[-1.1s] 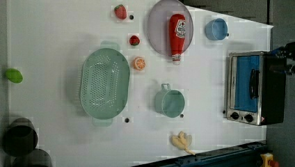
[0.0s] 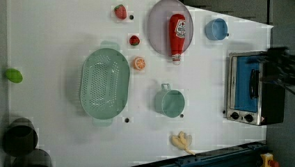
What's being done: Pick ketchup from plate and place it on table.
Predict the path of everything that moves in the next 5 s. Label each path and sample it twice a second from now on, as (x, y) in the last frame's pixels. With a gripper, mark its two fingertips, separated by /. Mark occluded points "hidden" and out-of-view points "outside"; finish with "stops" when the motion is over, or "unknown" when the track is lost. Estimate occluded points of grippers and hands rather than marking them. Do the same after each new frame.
red plush ketchup bottle: (177, 37) (177, 37) (177, 37) (177, 37) (177, 36) (177, 32) (191, 30) (229, 31) (263, 48) (245, 74) (223, 87)
robot gripper: (249, 60)/(260, 80) (212, 58)/(226, 69) (185, 53)/(201, 58) (175, 44)/(191, 48) (167, 38)/(182, 40) (167, 36)/(181, 39) (179, 33)/(195, 36) (214, 33)/(232, 37) (246, 48)/(263, 52) (231, 74)/(248, 77) (213, 86)/(229, 90)

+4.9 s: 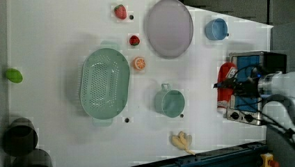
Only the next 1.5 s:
red plush ketchup bottle: (226, 87) (214, 88) (203, 88) (193, 89)
robot gripper: (213, 86)/(230, 90) (212, 83)/(227, 89) (210, 80)/(224, 89) (208, 77)/(222, 89)

